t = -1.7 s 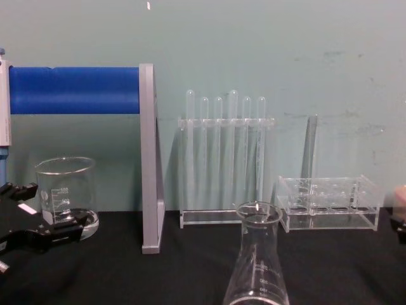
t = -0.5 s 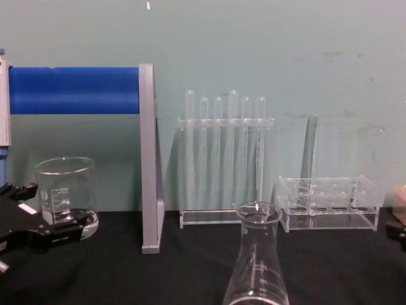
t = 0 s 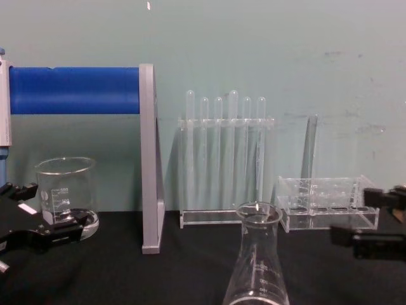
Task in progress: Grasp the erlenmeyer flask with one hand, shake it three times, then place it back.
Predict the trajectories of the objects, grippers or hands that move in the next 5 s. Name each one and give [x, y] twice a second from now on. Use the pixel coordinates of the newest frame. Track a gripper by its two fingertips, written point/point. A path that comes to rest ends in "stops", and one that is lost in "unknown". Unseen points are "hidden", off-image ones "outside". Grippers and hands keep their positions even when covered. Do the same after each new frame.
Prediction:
glass erlenmeyer flask: [257, 280] [257, 280] [257, 280] [257, 280] [257, 280] [257, 280] [257, 280] [258, 279] [257, 263] [268, 210] [315, 178]
robot's right gripper: [332, 229]/[364, 195] [283, 248]/[311, 214] [254, 249]/[283, 217] [238, 246]/[267, 214] [238, 248]/[266, 217] [238, 247]/[266, 216] [243, 240]/[260, 221] [246, 237]/[259, 223] [250, 224]/[263, 212] [259, 145]/[278, 139] [316, 122]/[339, 118]

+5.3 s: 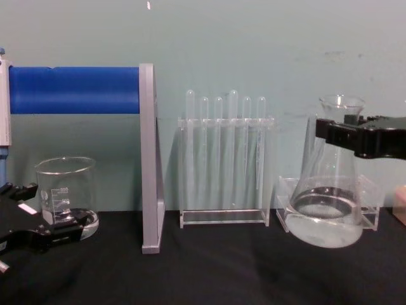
glass erlenmeyer flask: [330, 180] [297, 184] [193, 200] [252, 186] [354, 179] [315, 184] [213, 191] [268, 180] [369, 177] [321, 183] [235, 190]
robot's right gripper: [324, 126]/[347, 121] [286, 129]/[309, 123] [179, 140]/[202, 132] [246, 126]/[270, 120] [363, 125]/[391, 120] [295, 129]/[321, 124] [178, 137]/[204, 129] [247, 125]/[272, 119] [380, 122]/outside [306, 129]/[331, 124] [202, 137]/[226, 130]

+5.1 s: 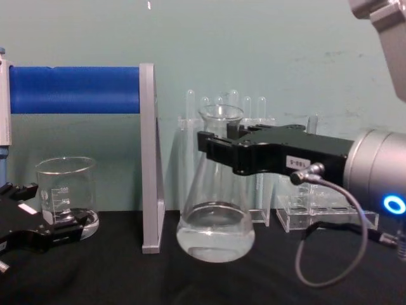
glass erlenmeyer flask: [218, 192] [302, 184] [382, 184] [338, 193] [294, 203] [257, 216] [245, 241] [239, 259] [235, 269] [235, 274] [235, 278]
robot's right gripper: [206, 137]/[230, 130] [320, 128]/[345, 123] [374, 132]/[401, 126] [273, 141]/[297, 133] [248, 146]/[270, 138] [245, 161]/[266, 151] [233, 190]/[251, 177] [227, 214]/[243, 199] [223, 226]/[238, 210] [222, 232]/[237, 217] [222, 233]/[238, 218]

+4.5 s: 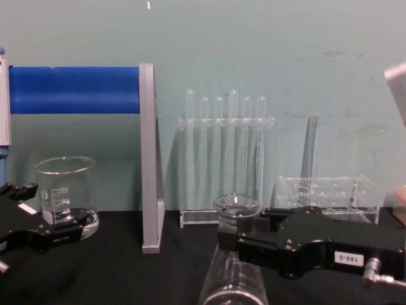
glass erlenmeyer flask: [235, 274] [235, 278] [236, 281] stops
robot's right gripper: [222, 232]/[237, 217] [222, 233]/[238, 218] [223, 241]/[239, 226] [224, 241]/[240, 226] [224, 241]/[240, 225] [216, 249]/[247, 219] [215, 251]/[249, 218] [219, 259]/[253, 223] [280, 268]/[313, 232] [356, 193]/outside [339, 205]/[393, 194]

